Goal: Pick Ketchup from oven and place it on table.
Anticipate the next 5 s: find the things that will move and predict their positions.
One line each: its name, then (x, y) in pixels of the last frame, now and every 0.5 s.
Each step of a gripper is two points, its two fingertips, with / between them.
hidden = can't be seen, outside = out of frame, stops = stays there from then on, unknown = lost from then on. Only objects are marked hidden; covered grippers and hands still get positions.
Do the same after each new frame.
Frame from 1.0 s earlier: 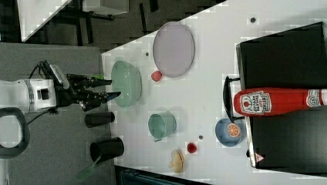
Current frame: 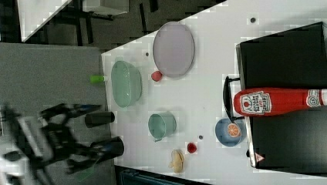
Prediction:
red plush ketchup bottle: (278, 101) (278, 101) (278, 101) (273, 96) (246, 87) (218, 77) (192, 69) (171, 77) (151, 85) (175, 90) (208, 93)
black two-finger robot gripper: (101, 106)/(114, 146) (171, 98)/(180, 134) (242, 90)/(245, 122) (243, 93)/(250, 118) (218, 87)/(226, 113) (192, 80)/(203, 109) (168, 75)/(180, 105) (154, 85)/(167, 107) (141, 94)/(153, 109) (165, 98)/(176, 112) (197, 101)/(206, 115)

